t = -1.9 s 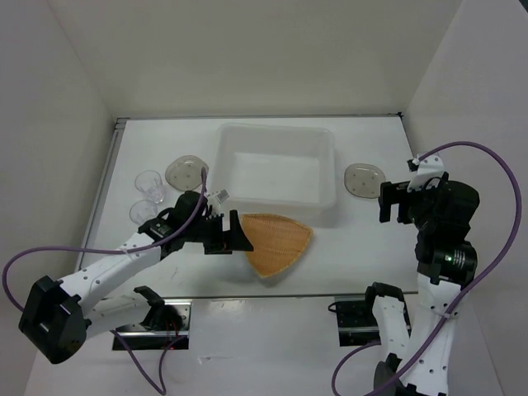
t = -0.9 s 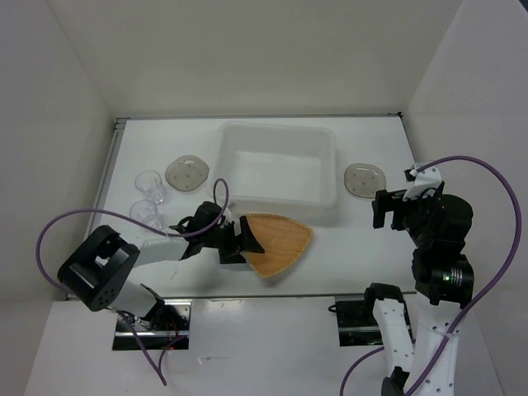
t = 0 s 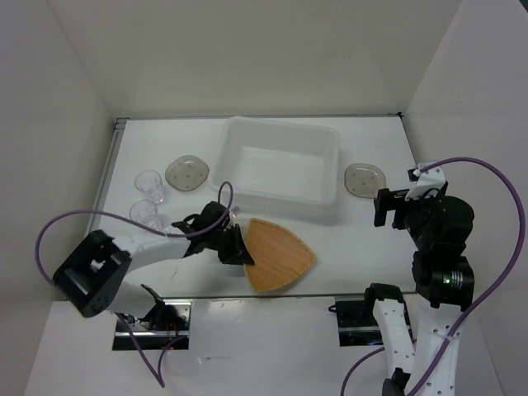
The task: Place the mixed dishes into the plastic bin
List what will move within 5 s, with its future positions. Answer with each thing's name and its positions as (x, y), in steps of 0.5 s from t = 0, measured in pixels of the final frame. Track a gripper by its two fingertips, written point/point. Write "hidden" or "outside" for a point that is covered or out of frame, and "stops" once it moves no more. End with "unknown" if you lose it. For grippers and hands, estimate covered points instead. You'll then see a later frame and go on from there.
orange woven fan-shaped tray: (277, 256) (287, 157) (283, 150) (292, 164) (296, 166) (293, 164) stops
small smoky glass plate: (365, 181) (365, 181) (365, 181) (365, 181) (365, 181) (365, 181) (365, 181) (359, 178) (378, 124) (313, 134) (288, 157)
robot's left gripper: (253, 263)/(253, 263) (260, 167)/(260, 167) (263, 166)/(263, 166) (282, 176)/(282, 176) (274, 182)/(289, 165) (227, 98)/(248, 87) (197, 164)/(219, 152) (198, 161)/(219, 147) (190, 170)/(211, 156) (177, 178)/(198, 162) (157, 189)/(176, 171)
robot's right gripper: (375, 198)/(411, 193) (379, 197)/(414, 194) (382, 196)/(418, 195) (384, 195)/(420, 195) (380, 190)/(413, 190) (378, 166)/(398, 175) (373, 175)/(390, 183) (374, 178)/(374, 178) (412, 125)/(412, 125) (317, 116)/(317, 116) (303, 144)/(303, 144)

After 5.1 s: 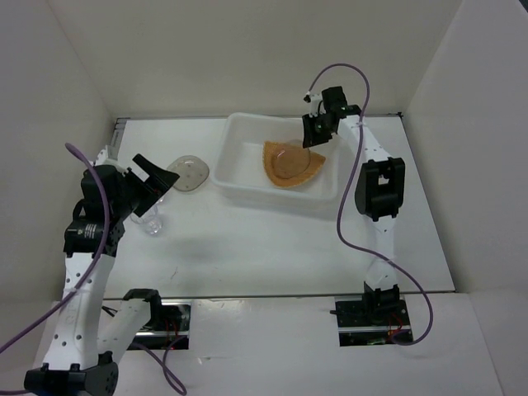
small smoky glass plate: (186, 173) (186, 173) (186, 173) (189, 173) (191, 173) (200, 162) (208, 142) (242, 107) (283, 143) (290, 161) (285, 160)
robot's left gripper: (158, 193)/(177, 175) (165, 164)/(185, 147) (154, 151)/(176, 141) (162, 163)/(182, 154) (175, 166)/(188, 160) (185, 164)/(185, 164) (165, 122)/(165, 122) (204, 89)/(204, 89) (275, 146)/(275, 146) (264, 161)/(282, 156) (167, 93)/(194, 81)
robot's right gripper: (303, 147)/(308, 145) (303, 140)/(323, 133) (340, 168)/(362, 162) (346, 174)/(368, 172) (344, 175)/(365, 172) (345, 175)/(367, 173) (348, 190)/(371, 188) (367, 196)/(394, 194) (391, 198)/(422, 198) (399, 197)/(431, 199) (391, 198)/(422, 198)

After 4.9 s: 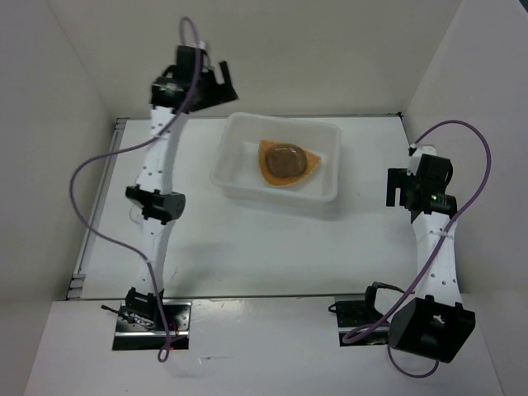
clear plastic cup: (150, 186) (150, 186) (150, 186) (150, 186) (150, 133) (173, 108) (220, 123) (246, 142) (247, 153) stops
robot's left gripper: (209, 105)/(235, 97) (130, 156)/(154, 141) (121, 192)/(143, 175) (132, 192)/(144, 185) (131, 168)/(131, 168) (204, 79)/(204, 79) (233, 132)/(233, 132) (238, 148)/(239, 148) (215, 130)/(241, 126) (108, 180)/(134, 160) (125, 223)/(148, 205)
robot's right gripper: (394, 197)/(426, 198) (389, 197)/(420, 197) (389, 196)/(420, 196) (388, 197)/(419, 197) (388, 197)/(419, 197) (388, 197)/(419, 197) (389, 197)/(420, 197) (389, 197)/(421, 197) (388, 196)/(420, 196) (385, 196)/(416, 195) (381, 195)/(412, 193)

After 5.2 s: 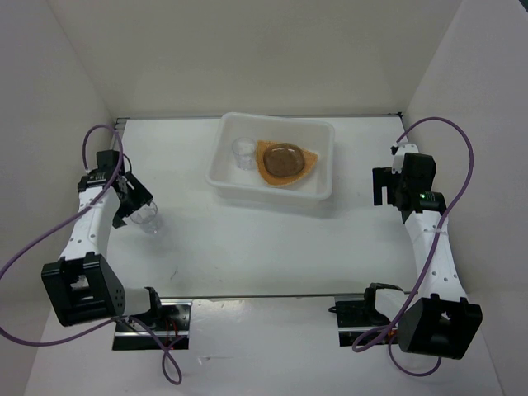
clear plastic cup: (146, 217) (152, 211) (182, 157) (216, 124) (234, 157) (239, 169) stops
robot's left gripper: (125, 223)/(146, 205) (140, 218)/(140, 218) (141, 153)/(141, 153) (218, 142)/(218, 142) (226, 158)/(226, 158) (224, 162)/(231, 162) (187, 119)/(218, 117) (65, 207)/(99, 192) (82, 225)/(114, 215) (105, 198)/(141, 190) (106, 207)/(141, 198)
robot's right gripper: (381, 195)/(412, 193) (381, 195)/(412, 193) (381, 195)/(412, 193) (381, 195)/(412, 193) (381, 195)/(412, 193) (381, 195)/(412, 193) (381, 194)/(412, 193) (374, 195)/(404, 192) (373, 196)/(404, 192) (368, 193)/(399, 188) (360, 194)/(389, 186)

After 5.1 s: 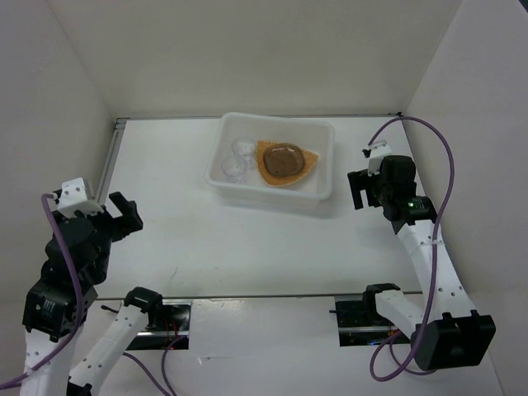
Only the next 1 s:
robot's left gripper: (99, 210)/(135, 200) (117, 200)/(152, 195) (130, 189)/(164, 187)

